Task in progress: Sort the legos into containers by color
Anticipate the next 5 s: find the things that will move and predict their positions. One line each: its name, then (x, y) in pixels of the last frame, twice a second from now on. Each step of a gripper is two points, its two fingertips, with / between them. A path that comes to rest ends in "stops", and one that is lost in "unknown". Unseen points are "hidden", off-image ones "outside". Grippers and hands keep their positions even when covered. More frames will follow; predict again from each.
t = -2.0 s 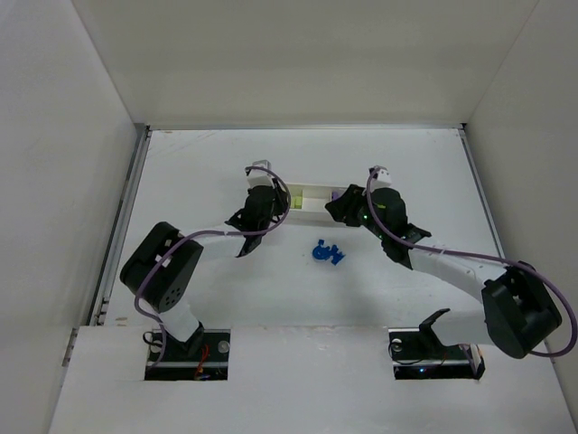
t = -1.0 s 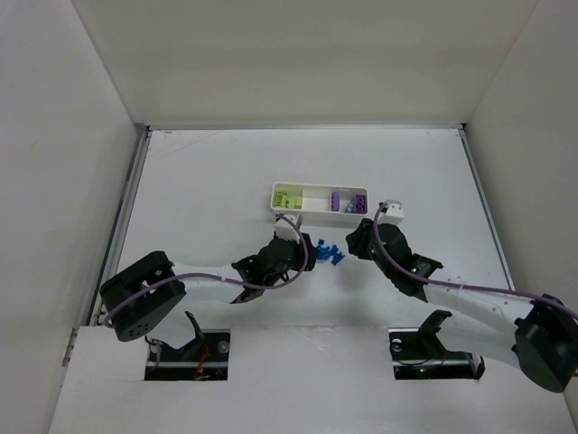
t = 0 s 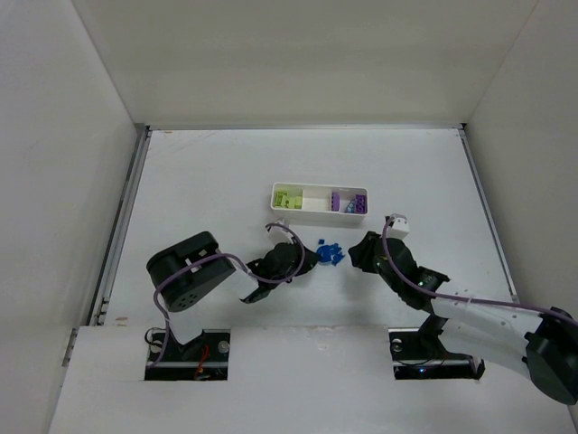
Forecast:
curved blue lego: (324, 253) (320, 234) (313, 207) stops
robot's left gripper: (316, 256)/(319, 255) (313, 233)/(316, 232) (310, 192)/(313, 192) (301, 201)/(308, 200) (300, 240)/(309, 240) (301, 253)/(313, 255) (303, 262)/(316, 265) (310, 270)/(325, 274) (328, 271)/(346, 276) (327, 265)/(342, 267) (328, 261)/(339, 263)
robot's right gripper: (350, 249)/(359, 251) (345, 258)/(355, 260) (343, 259)/(354, 260) (336, 257)/(347, 257) (336, 250)/(340, 251) (333, 250)/(337, 250) (324, 214)/(328, 214) (312, 201)/(324, 201) (335, 197)/(347, 198) (348, 204)/(359, 206) (346, 205)/(357, 207)

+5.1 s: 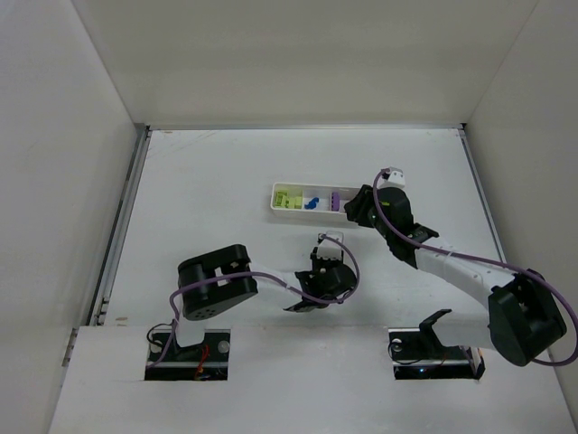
robot's left gripper: (328, 261)/(337, 262) (316, 261)/(323, 262) (313, 215)/(320, 216) (308, 200)/(323, 200) (318, 238)/(330, 241) (315, 241)/(327, 244) (318, 240)/(325, 242) (318, 224)/(324, 225) (309, 196)/(317, 196) (299, 214)/(310, 214) (293, 239)/(304, 240)
robot's right gripper: (346, 205)/(357, 207) (347, 204)/(358, 206) (347, 204)/(358, 207) (348, 202)/(359, 205) (348, 202)/(359, 205) (348, 202)/(359, 205) (348, 203)/(359, 206) (347, 203)/(358, 206) (347, 203)/(358, 206) (344, 213)/(347, 213) (338, 245)/(350, 245)

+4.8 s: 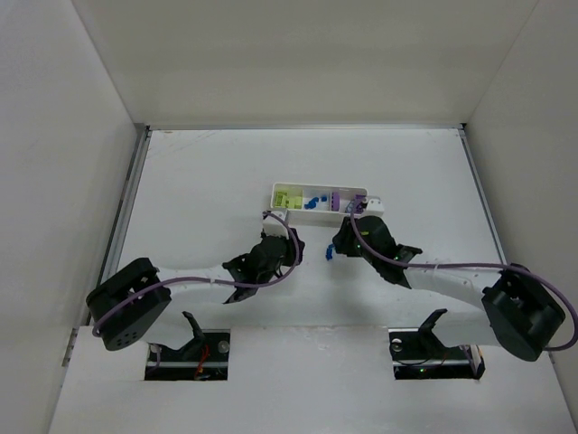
robot's left gripper: (293, 241)/(303, 242) (294, 244)/(305, 246) (292, 243)/(304, 245) (294, 245)/(306, 247) (303, 254)/(315, 257) (326, 260)/(340, 263) (326, 257)/(336, 259) (327, 252)/(333, 253) (318, 229)/(324, 229) (311, 200)/(320, 201) (305, 219)/(315, 220)
robot's right gripper: (334, 238)/(346, 238) (335, 251)/(346, 251) (337, 245)/(341, 245) (327, 217)/(331, 217) (312, 197)/(325, 198) (346, 213)/(359, 215) (353, 216)/(366, 219) (353, 217)/(365, 220) (354, 217)/(366, 220) (350, 223)/(362, 225) (342, 228)/(347, 228)

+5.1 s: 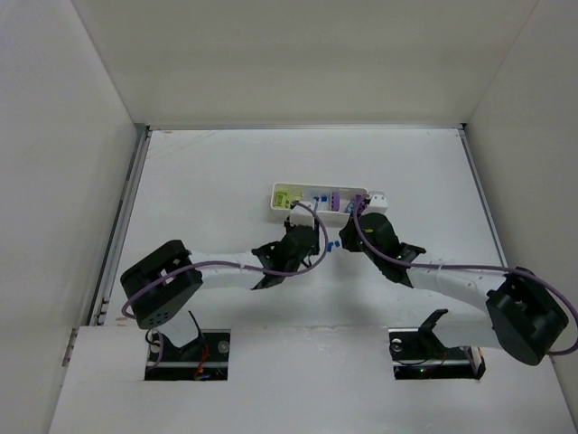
small blue lego: (328, 249) (328, 249) (328, 249) (328, 249) hidden hidden hidden hidden hidden (327, 201) (327, 201)
robot's left gripper: (309, 230)/(318, 231) (307, 242)/(316, 244) (311, 244)/(321, 246) (315, 254)/(327, 258) (315, 258)/(327, 261) (322, 256)/(336, 260) (323, 248)/(333, 251) (323, 248)/(328, 249) (319, 205)/(324, 206) (302, 198)/(316, 198) (266, 221)/(281, 221)
robot's right gripper: (341, 232)/(345, 232) (337, 246)/(344, 245) (334, 243)/(340, 242) (344, 231)/(347, 231) (321, 198)/(327, 199) (336, 200)/(348, 201) (342, 210)/(353, 211) (344, 209)/(354, 210) (347, 207)/(356, 209) (339, 216)/(347, 217) (325, 237)/(335, 236)

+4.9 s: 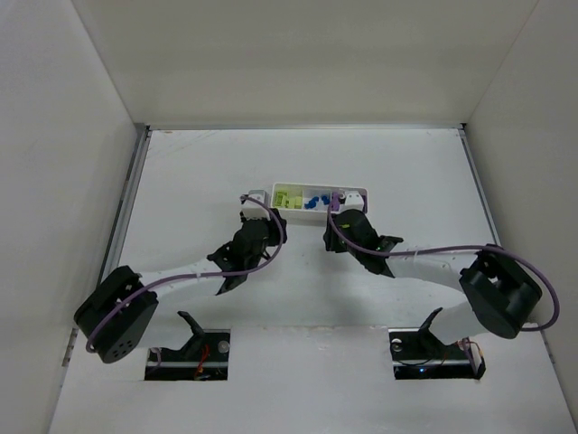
robot's left gripper: (270, 220)/(284, 220) (259, 221)/(274, 220) (258, 220)/(276, 219) (254, 221)/(278, 219) (254, 220)/(278, 219) (254, 220)/(278, 218) (254, 220)/(278, 219) (249, 220)/(276, 217) (237, 220)/(268, 214) (214, 221)/(245, 208) (213, 229)/(243, 215)
robot's right gripper: (325, 236)/(334, 235) (328, 243)/(337, 242) (330, 241)/(332, 240) (325, 239)/(336, 237) (327, 249)/(336, 247) (330, 248)/(332, 248) (328, 235)/(329, 235) (317, 198)/(323, 198) (344, 211)/(360, 212) (370, 235)/(391, 241) (375, 234)/(394, 242)

